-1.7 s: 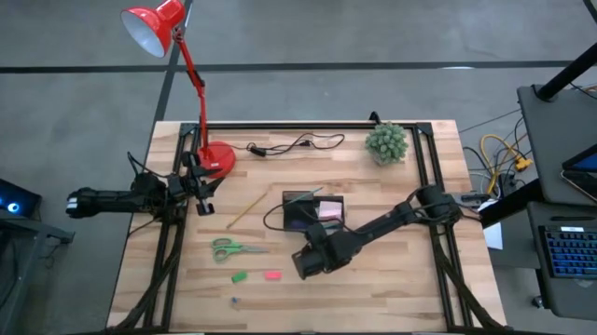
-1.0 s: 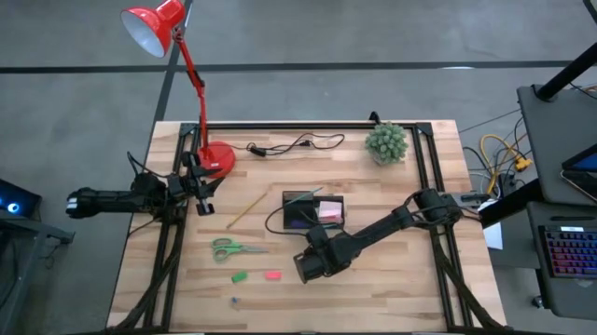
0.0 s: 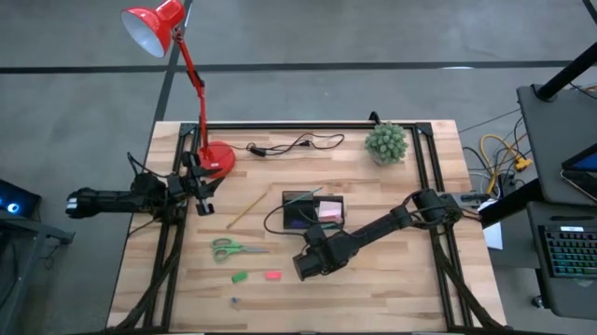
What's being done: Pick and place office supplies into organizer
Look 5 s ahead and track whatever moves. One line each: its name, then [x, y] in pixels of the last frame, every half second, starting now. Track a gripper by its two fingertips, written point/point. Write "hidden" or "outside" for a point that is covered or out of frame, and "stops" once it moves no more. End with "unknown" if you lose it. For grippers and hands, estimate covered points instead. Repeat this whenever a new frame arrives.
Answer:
robot's right gripper: [315, 254]/[317, 253] [314, 254]/[317, 253] [312, 254]/[314, 253] [302, 244]/[305, 243] [294, 229]/[296, 227] [295, 216]/[297, 214] [297, 215]/[299, 213] [299, 215]/[301, 213] [298, 216]/[302, 211] [289, 218]/[293, 214] [297, 251]/[297, 249]

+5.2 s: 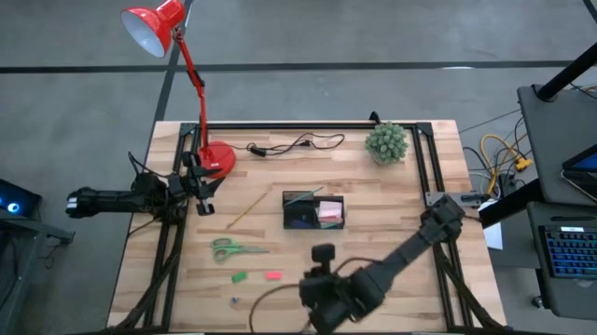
robot's left gripper: [223, 171]/[225, 177] [224, 171]/[226, 177] [224, 171]/[225, 177] [224, 171]/[225, 177] [227, 172]/[228, 178] [234, 176]/[235, 182] [239, 175]/[241, 182] [244, 190]/[247, 198] [241, 195]/[246, 203] [240, 207]/[247, 213] [240, 212]/[246, 218]
robot's right gripper: [305, 273]/[305, 272] outside [311, 315]/[311, 315] [308, 271]/[308, 270] [342, 210]/[342, 210] [373, 199]/[373, 199] [377, 186]/[377, 186] [379, 183]/[379, 183] [379, 184]/[379, 184] stops

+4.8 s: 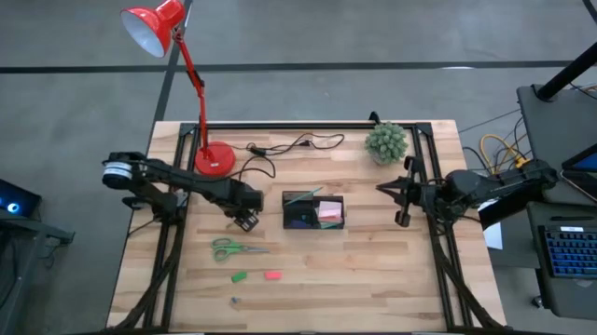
yellow pencil: [247, 210] [247, 210] [247, 210] [247, 210] [247, 210] [243, 210] [242, 208] [248, 197] [258, 185] [287, 181] [305, 185]
robot's left gripper: [239, 211]/[246, 217] [240, 212]/[247, 219] [241, 214]/[247, 220] [243, 215]/[246, 219] [242, 216]/[242, 216] [242, 215]/[242, 216] [238, 213]/[238, 214] [241, 206]/[241, 206] [253, 190]/[253, 190] [284, 181]/[284, 181] [303, 185]/[303, 185]

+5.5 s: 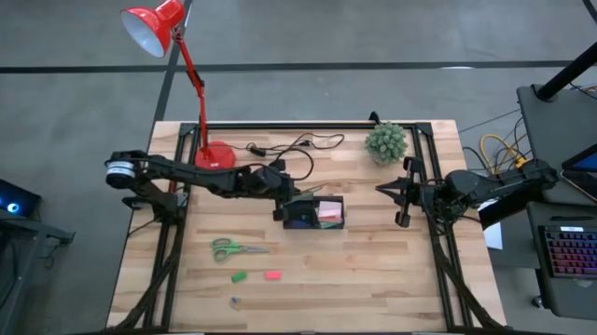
robot's left gripper: [301, 189]/[301, 189] [300, 192]/[300, 193] [300, 190]/[300, 194] [288, 194]/[288, 199] [244, 217]/[245, 221] [227, 234]/[229, 238] [213, 237]/[215, 241] [216, 238]/[218, 242] [223, 239]/[225, 242] [229, 253]/[230, 257] [208, 246]/[212, 248]

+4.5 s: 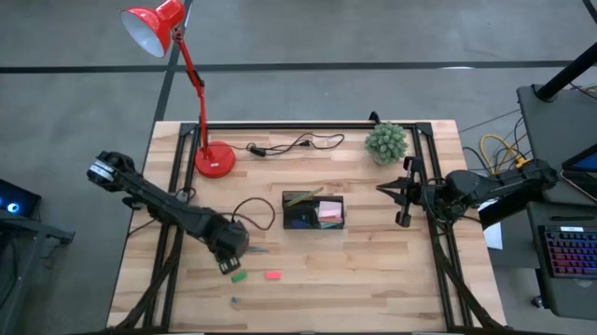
green-handled scissors: [235, 249] [235, 249] [235, 249] [236, 247] [237, 244] [235, 240] [237, 233] [252, 213] [275, 191] [285, 181] [282, 175]
robot's left gripper: [229, 253]/[230, 257] [208, 246]/[212, 248] [211, 242]/[215, 243] [216, 244]/[220, 246] [216, 243]/[218, 244] [217, 243]/[217, 243] [217, 237]/[217, 237] [236, 212]/[236, 212] [257, 174]/[257, 174] [266, 158]/[266, 158] [264, 150]/[264, 150]

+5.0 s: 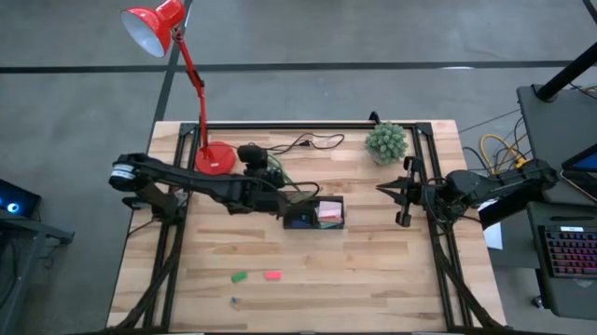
green-handled scissors: [282, 175] [284, 177] [286, 179] [288, 182] [289, 184] stops
robot's left gripper: [264, 150]/[264, 150] [268, 152]/[268, 152] [274, 156]/[274, 156] [277, 162]/[277, 162] [279, 164]/[279, 164] [275, 162]/[275, 162] [277, 163]/[277, 163] [277, 162]/[277, 163] [277, 162]/[277, 163] [280, 164]/[280, 165] [283, 167]/[283, 168]

